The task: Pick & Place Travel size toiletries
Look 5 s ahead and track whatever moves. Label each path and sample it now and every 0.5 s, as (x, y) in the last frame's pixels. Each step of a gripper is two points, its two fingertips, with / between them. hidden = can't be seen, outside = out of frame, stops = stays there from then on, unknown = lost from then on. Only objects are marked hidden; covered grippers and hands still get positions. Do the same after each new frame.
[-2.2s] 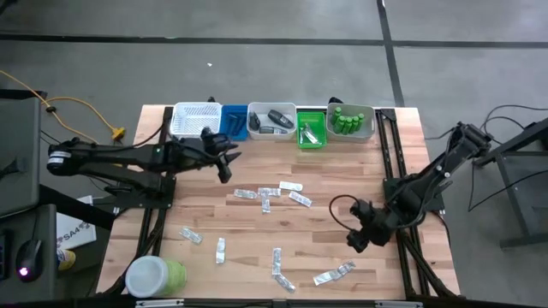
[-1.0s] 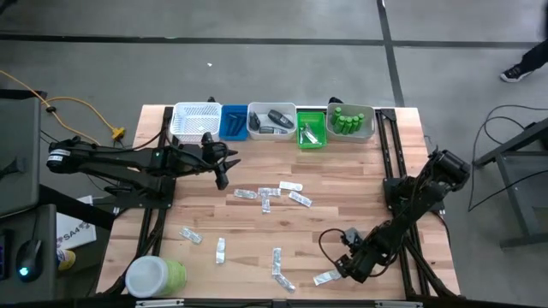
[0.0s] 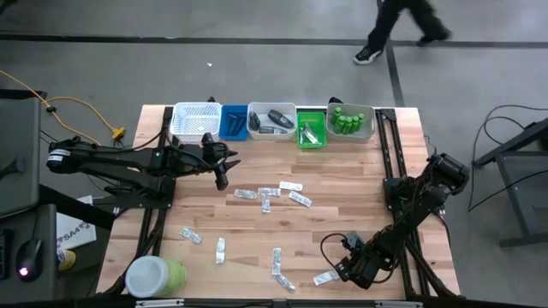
small silver toiletry sachet: (343, 270) (340, 269) (337, 268) (335, 267) hidden hidden hidden (273, 185) (270, 183) stops
robot's left gripper: (238, 153)/(240, 160) (237, 153)/(240, 160) (237, 153)/(240, 160) (237, 153)/(239, 160) (238, 156)/(240, 162) (248, 167)/(249, 174) (262, 179)/(262, 189) (268, 176)/(268, 189) (266, 175)/(266, 188) (266, 182)/(266, 184) (262, 181)/(262, 182)
robot's right gripper: (343, 267)/(351, 261) (346, 265)/(349, 263) (348, 265)/(348, 264) (346, 264)/(347, 264) (345, 244)/(346, 243) (320, 210)/(320, 210) (295, 189)/(295, 189) (277, 182)/(277, 181) (272, 182)/(272, 182) stops

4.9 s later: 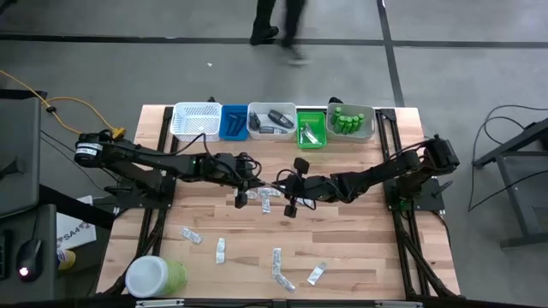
small silver toiletry sachet: (268, 183) hidden hidden hidden hidden (204, 125) stops
robot's left gripper: (264, 184)/(264, 184) (236, 137)/(236, 137) (212, 118)/(212, 118) (206, 117)/(211, 119) (216, 122)/(222, 125) (226, 140)/(230, 145) stops
robot's right gripper: (272, 185)/(272, 184) (285, 186)/(289, 173) (288, 188)/(291, 175) (288, 189)/(292, 176) (300, 199)/(305, 187) (326, 246)/(329, 235) (323, 268)/(328, 257) (320, 270)/(326, 260) (319, 272)/(324, 263) (322, 268)/(324, 263) (323, 264)/(323, 264)

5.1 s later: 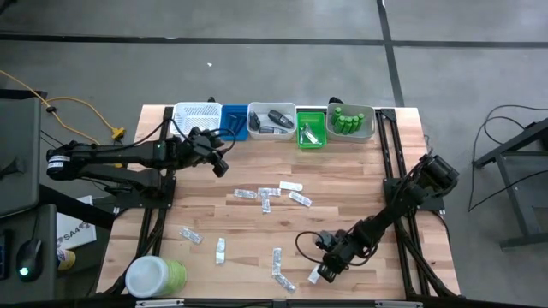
small silver toiletry sachet: (317, 273) (316, 236) hidden (280, 178) (272, 179) (270, 178) (270, 178) (270, 178) hidden hidden hidden
robot's left gripper: (224, 144)/(228, 149) (229, 148)/(232, 153) (251, 161)/(253, 167) (267, 174)/(266, 187) (270, 173)/(270, 187) (269, 174)/(270, 185) (268, 181)/(268, 181) (265, 174)/(265, 174) (229, 134)/(229, 134) (210, 119)/(210, 119) (204, 118)/(210, 120)
robot's right gripper: (323, 263)/(323, 263) (317, 228)/(317, 228) (296, 189)/(296, 189) (286, 175)/(286, 175) (276, 179)/(276, 179) (276, 176)/(276, 176) (276, 176)/(276, 176) (283, 184)/(286, 176) (299, 192)/(303, 181) stops

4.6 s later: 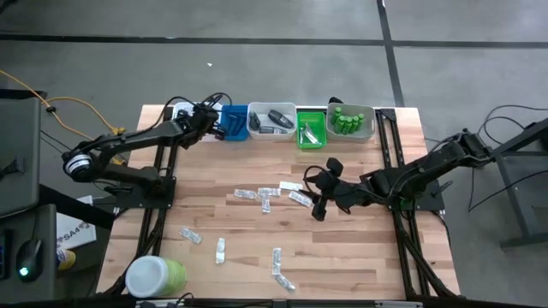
robot's left gripper: (208, 119)/(208, 119) (206, 119)/(213, 122) (219, 130)/(225, 134) (226, 143)/(229, 150) (222, 148)/(225, 155) (222, 156)/(224, 163) (222, 157)/(224, 164) (221, 159)/(223, 166) stops
robot's right gripper: (300, 189)/(303, 180) (302, 191)/(305, 182) (308, 197)/(312, 188) (308, 196)/(313, 188) (308, 198)/(311, 190) (309, 199)/(310, 191) (309, 204)/(309, 197) (306, 205)/(307, 198) (307, 207)/(308, 200) (309, 205)/(309, 203) (303, 202)/(303, 201)

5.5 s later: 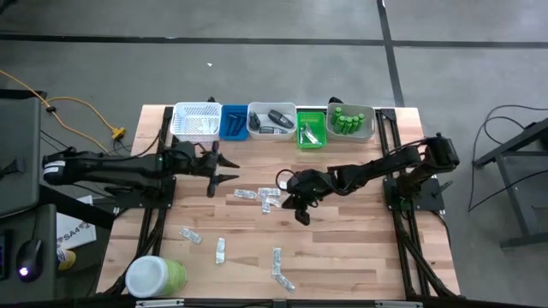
small silver toiletry sachet: (278, 204) (271, 199) (270, 199) (270, 199) (270, 198) (268, 194) hidden hidden hidden hidden (205, 129)
robot's left gripper: (239, 168)/(239, 176) (258, 182)/(254, 196) (269, 191)/(264, 204) (268, 196)/(267, 201) (267, 199)/(267, 199) (265, 184)/(265, 184) (218, 121)/(218, 121) (203, 121)/(207, 122) (209, 122)/(216, 126) (214, 134)/(219, 137) (213, 145)/(215, 148)
robot's right gripper: (283, 207)/(283, 207) (277, 203)/(277, 203) (275, 203)/(275, 203) (275, 203)/(275, 203) (275, 202)/(275, 201) (288, 208)/(287, 200) (297, 204)/(297, 193) (297, 204)/(297, 192) (296, 201)/(298, 191) (297, 204)/(299, 192) (290, 204)/(294, 193)

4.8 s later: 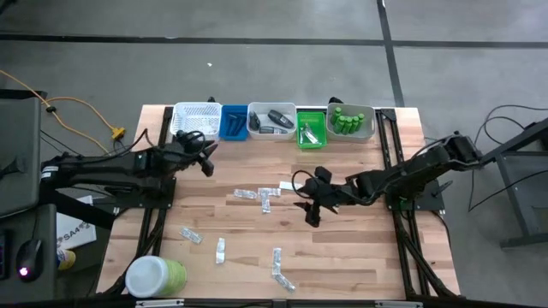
robot's left gripper: (214, 141)/(217, 144) (214, 155)/(215, 156) (216, 160)/(216, 161) (218, 165)/(219, 165) stops
robot's right gripper: (295, 203)/(298, 192) (287, 203)/(291, 193) (285, 187)/(292, 179) (282, 181)/(291, 175) (281, 186)/(290, 181) (289, 189)/(297, 185) (289, 186)/(298, 181) (291, 188)/(300, 182) (299, 197)/(303, 187) (299, 189)/(304, 179) (305, 189)/(306, 179)

